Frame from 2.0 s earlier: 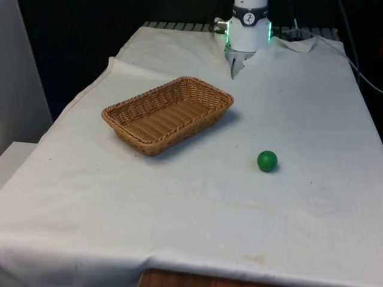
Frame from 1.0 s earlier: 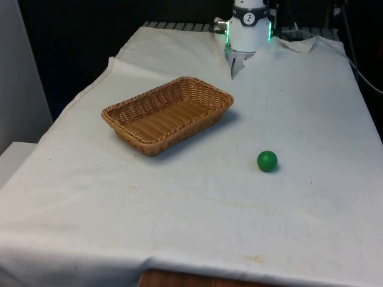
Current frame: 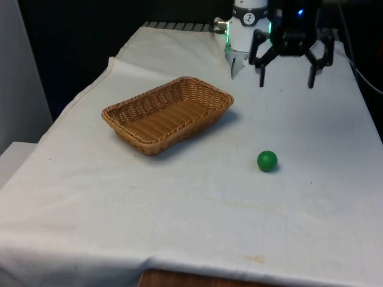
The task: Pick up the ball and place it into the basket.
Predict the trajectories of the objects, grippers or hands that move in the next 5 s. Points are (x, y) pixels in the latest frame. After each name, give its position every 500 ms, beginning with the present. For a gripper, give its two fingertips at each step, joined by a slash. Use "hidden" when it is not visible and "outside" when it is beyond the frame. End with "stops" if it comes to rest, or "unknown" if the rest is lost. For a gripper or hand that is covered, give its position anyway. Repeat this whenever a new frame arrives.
green ball: (267, 161) (267, 161) (267, 161) (267, 161) (267, 161) (267, 148) (267, 134) (263, 117) (253, 94) (242, 71) (229, 56)
black two-finger gripper: (262, 86)/(311, 87) (253, 115)/(300, 117) (251, 131)/(294, 133) (249, 146)/(289, 148) (247, 162)/(284, 164) (250, 150)/(282, 151) (253, 138)/(280, 139) (251, 121)/(275, 122) (240, 98)/(265, 99) (229, 75)/(255, 77) (215, 61)/(241, 62)

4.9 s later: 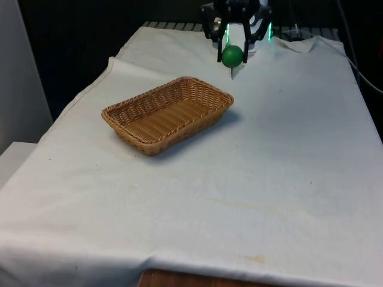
green ball: (232, 56) (214, 57) (206, 66) (201, 80) (190, 94) (185, 102) (185, 102) (184, 105) (182, 107) (180, 110) (190, 117)
black two-finger gripper: (219, 61)/(245, 62) (201, 61)/(226, 63) (193, 70)/(217, 72) (190, 83)/(211, 86) (179, 97)/(199, 100) (175, 104)/(194, 108) (175, 104)/(194, 108) (174, 107)/(193, 110) (172, 108)/(191, 112) (166, 103)/(195, 109) (162, 99)/(197, 106)

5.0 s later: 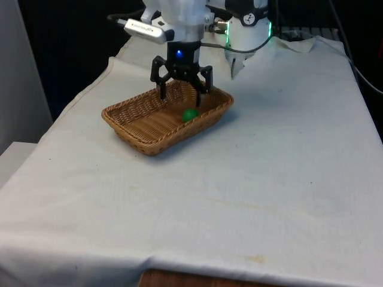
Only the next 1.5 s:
black two-finger gripper: (162, 99)/(197, 106) (165, 83)/(202, 90) (178, 72)/(217, 77) (197, 67)/(239, 71)

